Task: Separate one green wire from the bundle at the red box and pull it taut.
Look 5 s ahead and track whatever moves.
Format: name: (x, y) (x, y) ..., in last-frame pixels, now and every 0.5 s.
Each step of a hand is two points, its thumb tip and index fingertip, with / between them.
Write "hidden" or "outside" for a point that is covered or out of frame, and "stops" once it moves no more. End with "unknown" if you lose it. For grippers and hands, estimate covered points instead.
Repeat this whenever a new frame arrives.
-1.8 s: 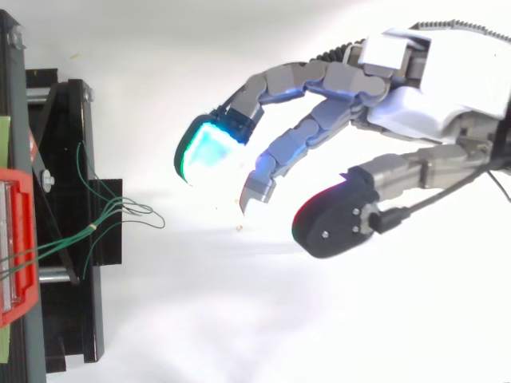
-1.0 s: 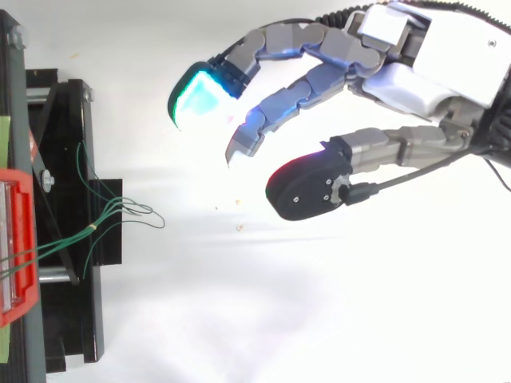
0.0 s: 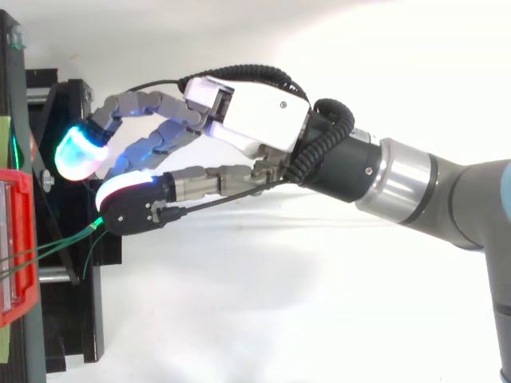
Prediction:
green wire bundle: (93, 223) (94, 230) (100, 244) (106, 254) (114, 259) (118, 259) (122, 263) (131, 272) (138, 275) (142, 275) (144, 274)
robot hand with glowing fingertips: (99, 205)/(71, 176) (96, 219)/(68, 202) (98, 261)/(72, 240) (105, 295)/(93, 270) (111, 294)/(108, 274) (123, 294)/(122, 273) (120, 302)/(120, 278) (109, 306)/(117, 291) (127, 314)/(135, 294) (139, 321)/(145, 294) (141, 322)/(148, 293)

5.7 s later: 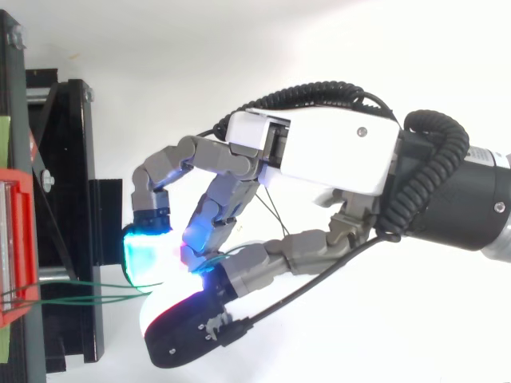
green wire bundle: (148, 272) (153, 259) (159, 246) (152, 225) (141, 200) (142, 216) (147, 230) (154, 242) (153, 254) (156, 250) (156, 247)
robot hand with glowing fingertips: (144, 323)/(152, 291) (140, 314)/(152, 289) (136, 306)/(152, 287) (116, 264)/(137, 255) (106, 213)/(127, 211) (98, 239)/(120, 236) (108, 268)/(128, 255) (123, 298)/(140, 271) (118, 301)/(148, 279) (118, 293)/(150, 278) (119, 295)/(150, 276)

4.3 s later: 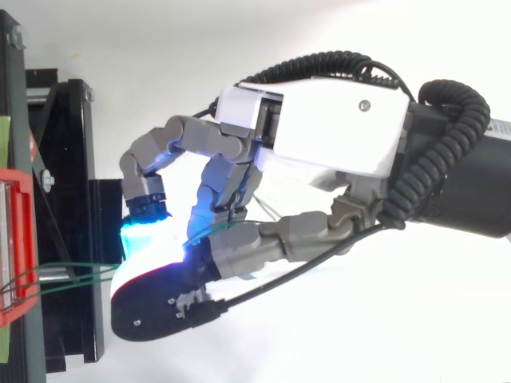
green wire bundle: (153, 252) (159, 247) (153, 247) (157, 245) (163, 245) (159, 242) (158, 239) (163, 237) (157, 235) stops
robot hand with glowing fingertips: (113, 286)/(150, 277) (125, 303)/(150, 278) (112, 283)/(149, 272) (115, 284)/(151, 271) (132, 301)/(152, 271) (113, 279)/(150, 268) (110, 275)/(149, 266) (133, 294)/(146, 263) (109, 274)/(145, 260) (113, 276)/(145, 260) (116, 280)/(144, 260)

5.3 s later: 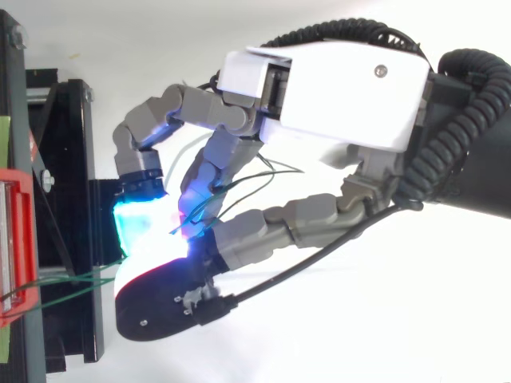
green wire bundle: (157, 235) (161, 247) (157, 235) (154, 245) (152, 252) (149, 245) (148, 242) (151, 243) (160, 242) (162, 238) (150, 222)
robot hand with glowing fingertips: (117, 282)/(143, 260) (121, 300)/(141, 261) (105, 265)/(140, 259) (117, 279)/(140, 260) (124, 290)/(140, 261) (113, 286)/(140, 260) (111, 270)/(141, 259) (120, 265)/(153, 256) (152, 257)/(178, 245) (164, 243)/(187, 232) (157, 216)/(180, 206)

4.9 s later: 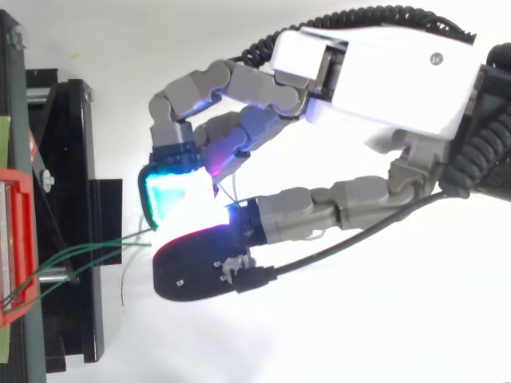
green wire bundle: (155, 236) (141, 197) (140, 209) (135, 232) (132, 235) stops
robot hand with glowing fingertips: (155, 243)/(176, 231) (163, 158)/(187, 156) (162, 176)/(182, 172) (157, 228)/(175, 219) (157, 249)/(176, 237) stops

